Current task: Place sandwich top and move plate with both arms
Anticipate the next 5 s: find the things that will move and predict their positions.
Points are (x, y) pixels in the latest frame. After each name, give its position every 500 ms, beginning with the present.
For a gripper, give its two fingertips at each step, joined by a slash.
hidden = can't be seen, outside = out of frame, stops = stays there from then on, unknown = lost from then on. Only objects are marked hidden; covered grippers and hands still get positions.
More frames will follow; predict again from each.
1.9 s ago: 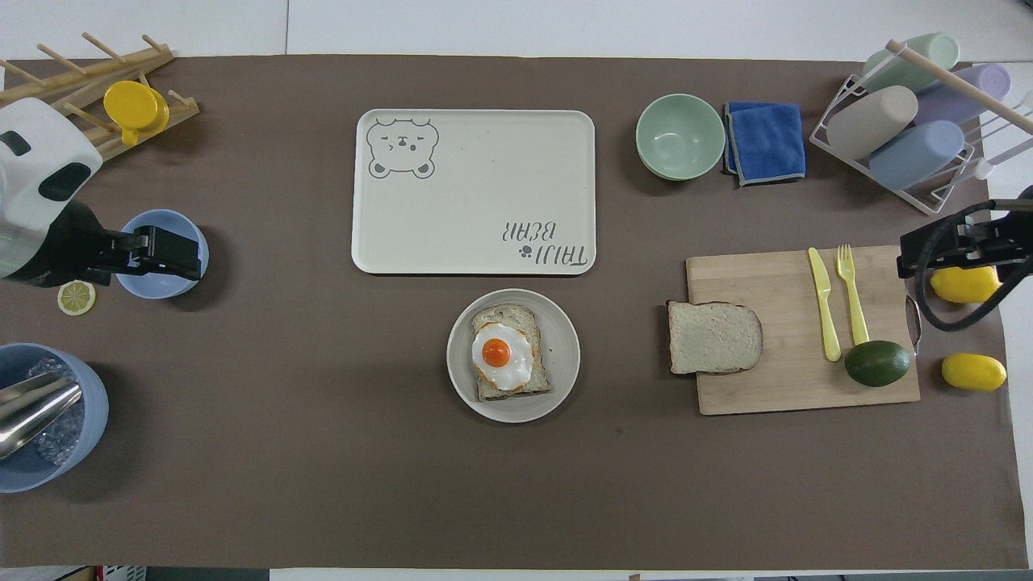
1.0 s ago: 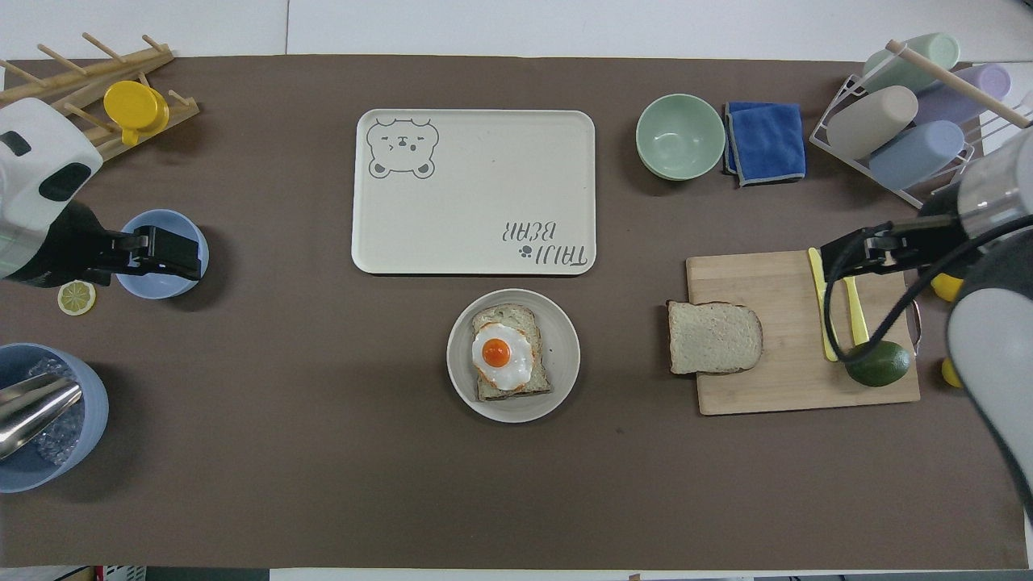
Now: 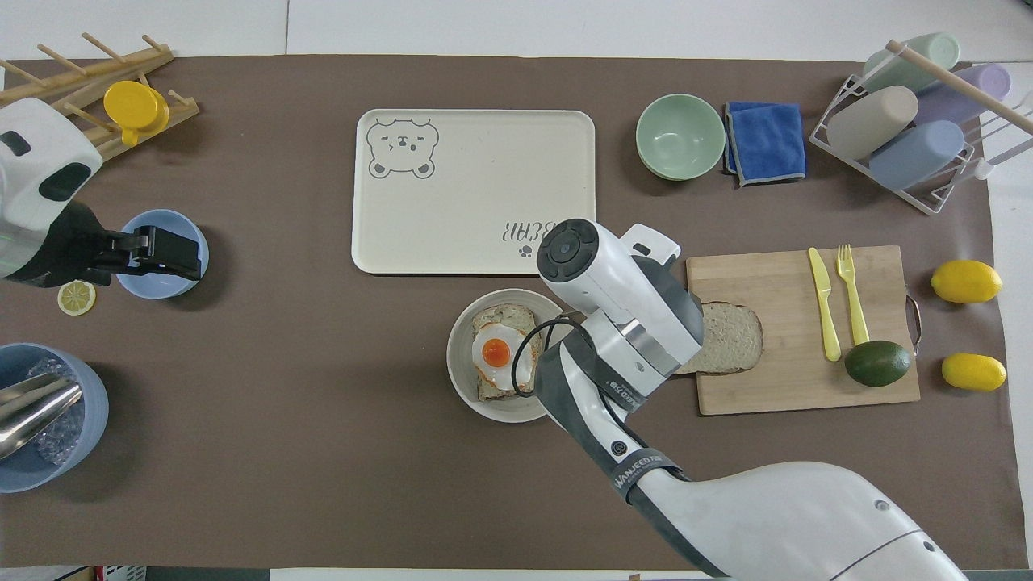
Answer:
plain bread slice: (713, 337) (713, 337) (712, 334) (681, 327) (567, 340) (529, 350) (515, 357) stops
robot's left gripper: (190, 267)/(104, 274) (190, 267)/(104, 274) (190, 267)/(104, 274) (190, 267)/(104, 274) (190, 267)/(104, 274) (190, 267)/(104, 274) (190, 267)/(104, 274) (190, 267)/(104, 274) (197, 270)/(111, 276) (303, 312)/(227, 310) (409, 351)/(347, 355)
robot's right gripper: (684, 319)/(627, 330) (704, 334)/(650, 347) (705, 344)/(674, 352) (665, 329)/(657, 331) (541, 363)/(536, 364) (506, 368)/(501, 369) (498, 370)/(472, 375) (612, 289)/(540, 291) (836, 270)/(745, 266) (945, 271)/(848, 273) (984, 279)/(889, 283)

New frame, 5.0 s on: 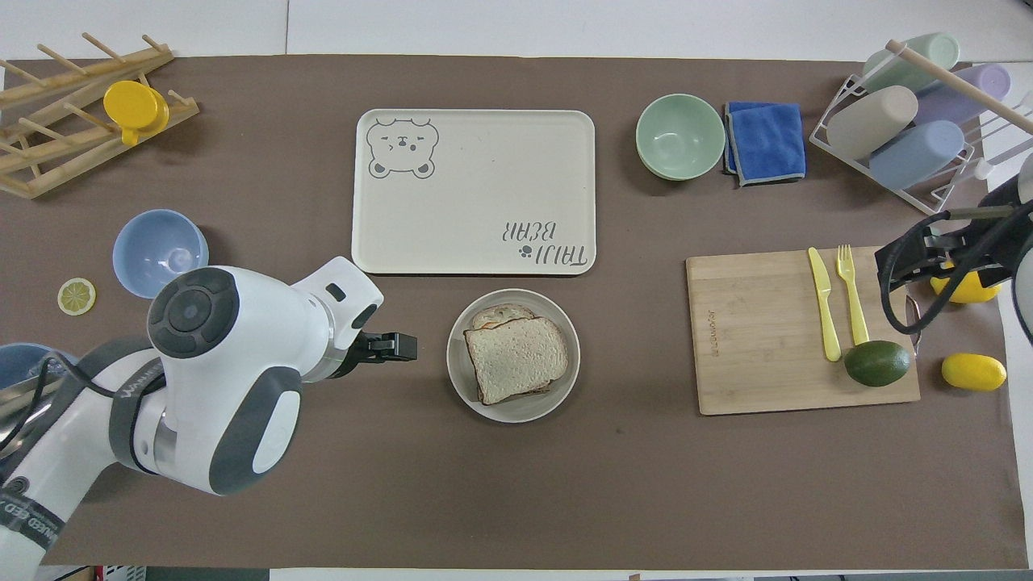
plain bread slice: (516, 358) (516, 358) (516, 358) (516, 358) (519, 360) (521, 359) (497, 308) (486, 224) (478, 180) stops
round white plate: (513, 355) (513, 355) (513, 355) (513, 355) (512, 356) (510, 357) (485, 310) (473, 229) (465, 184) stops
bread slice with fried egg: (508, 352) (508, 352) (508, 352) (508, 352) (508, 353) (507, 353) (482, 307) (469, 228) (462, 185) stops
robot's left gripper: (403, 348)/(340, 352) (451, 353)/(399, 359) (457, 357)/(413, 362) (461, 362)/(429, 367) (459, 365)/(447, 367) (456, 363)/(452, 364) (423, 323)/(420, 323) (403, 229)/(400, 230) (403, 195)/(401, 196) (406, 193)/(395, 198) (389, 166)/(342, 187)
robot's right gripper: (981, 277)/(886, 282) (1016, 270)/(921, 270) (997, 257)/(907, 257) (1004, 260)/(913, 258) (1005, 260)/(914, 259) (1006, 260)/(915, 259) (1000, 260)/(909, 259) stops

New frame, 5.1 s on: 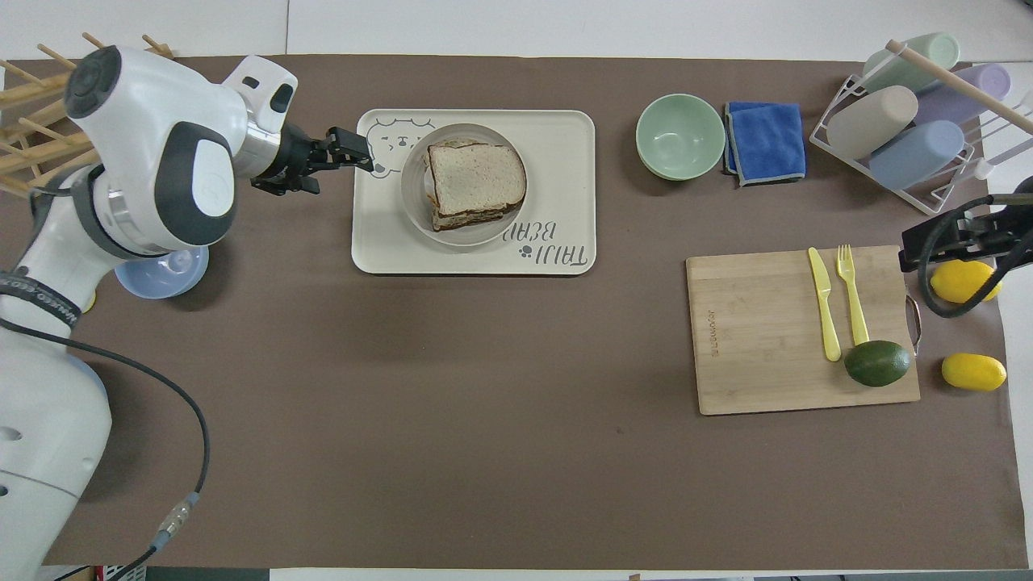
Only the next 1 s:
robot's left gripper: (367, 161)/(318, 183) (236, 172)/(167, 189) (167, 214)/(84, 226)

